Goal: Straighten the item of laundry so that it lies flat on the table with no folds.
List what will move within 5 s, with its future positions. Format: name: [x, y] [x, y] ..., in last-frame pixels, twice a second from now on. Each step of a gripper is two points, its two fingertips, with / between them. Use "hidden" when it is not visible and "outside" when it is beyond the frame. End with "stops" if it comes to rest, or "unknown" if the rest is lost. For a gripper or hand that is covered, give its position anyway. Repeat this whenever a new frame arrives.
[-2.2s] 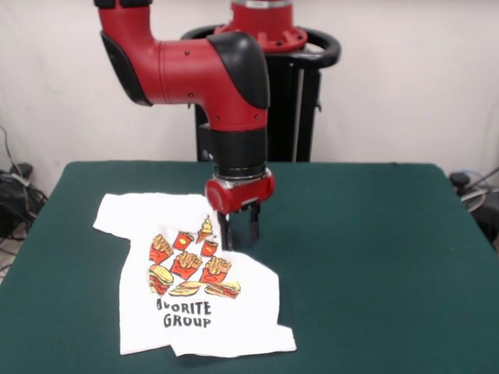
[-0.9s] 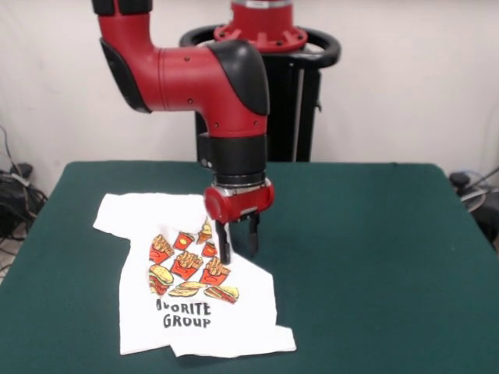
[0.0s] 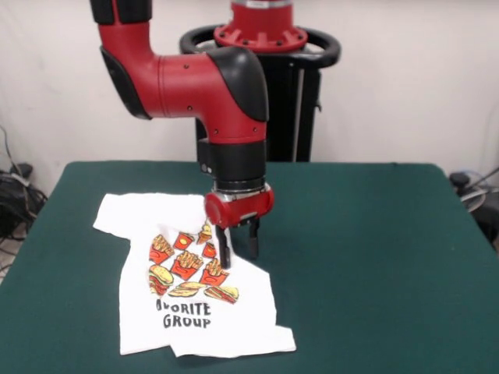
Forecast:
white printed T-shirt: [190, 278] [193, 277] [193, 277] [193, 276] [197, 272] [210, 256] [223, 240] [238, 232] [256, 220] [275, 209] [282, 207]
gripper: [253, 255]/[235, 263] [249, 257]/[249, 257] [249, 258]/[249, 258] [247, 255]/[247, 255] [250, 236]/[250, 236] [258, 200]/[258, 200] [264, 174]/[264, 174] [285, 170]/[285, 170] [308, 155]/[308, 155] [319, 143]/[319, 143] [326, 133]/[326, 133]

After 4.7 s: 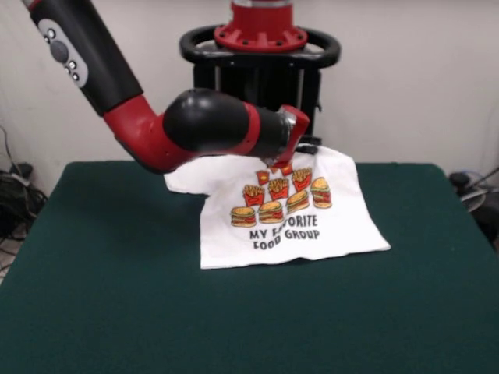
gripper: [322, 141]/[322, 141] [329, 130]/[329, 130] [343, 124]/[343, 124] [351, 123]/[351, 123] [355, 113]/[355, 113] [334, 123]/[334, 123] [303, 163]/[303, 163] [296, 168]/[296, 168] [292, 172]/[292, 172] [291, 172]/[291, 172] [295, 179]/[295, 179]

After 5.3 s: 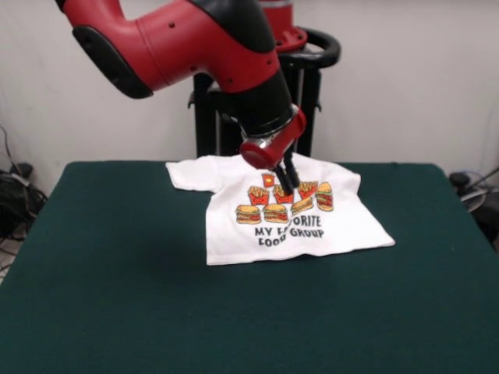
gripper: [297, 184]/[297, 184] [287, 187]/[284, 192] [285, 183]/[273, 198] [275, 187]/[263, 202] [259, 203]/[249, 217] [253, 214]/[243, 228] [245, 222]/[235, 235] [242, 228]/[232, 242] stops

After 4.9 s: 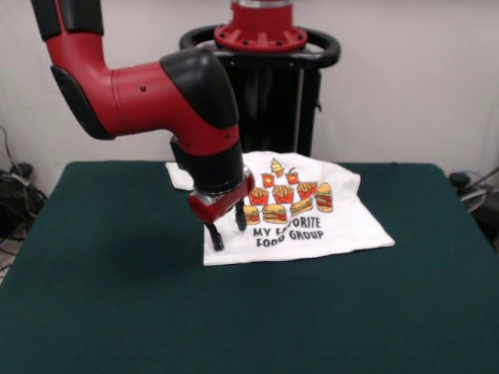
white printed T-shirt: [281, 208] [281, 208] [281, 208] [281, 209] [280, 210] [279, 210] [277, 211] [271, 212] [266, 214] [260, 217] [258, 219]
gripper: [243, 228]/[228, 242] [245, 228]/[230, 242] [245, 229]/[230, 243] [236, 243]/[236, 243] [235, 243]/[235, 243] [232, 242]/[232, 242] [225, 242]/[225, 242] [209, 244]/[209, 244] [199, 253]/[199, 253] [190, 260]/[190, 260] [188, 263]/[188, 263]

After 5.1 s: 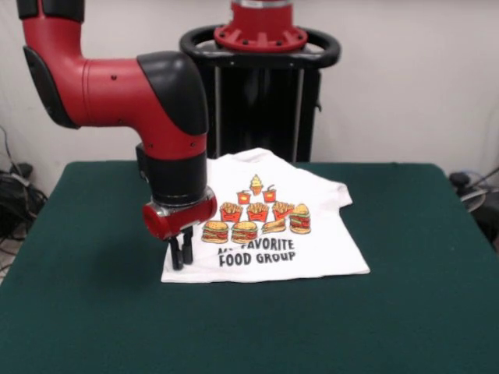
white printed T-shirt: [257, 219] [257, 219] [257, 219] [257, 219] [257, 219] [257, 219] [257, 220] [246, 229] [243, 232] [242, 233] [237, 236]
gripper: [188, 263]/[188, 263] [188, 263]/[188, 263] [188, 263]/[188, 263] [188, 263]/[188, 263] [188, 263]/[188, 263] [188, 263]/[188, 263] [188, 263]/[188, 263] [176, 272]/[176, 272] [163, 280]/[163, 280] stops

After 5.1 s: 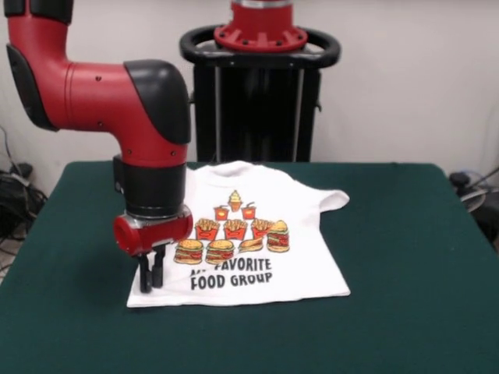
white printed T-shirt: [236, 237] [216, 254] [204, 264] stops
gripper: [157, 286]/[157, 286] [128, 306]/[128, 306] [107, 321]/[107, 321] [105, 321]/[81, 328] [114, 319]/[86, 328] [116, 284]/[90, 293] [85, 229]/[57, 237] [103, 209]/[78, 218] [130, 202]/[108, 214] [130, 203]/[109, 215] [131, 208]/[111, 221]

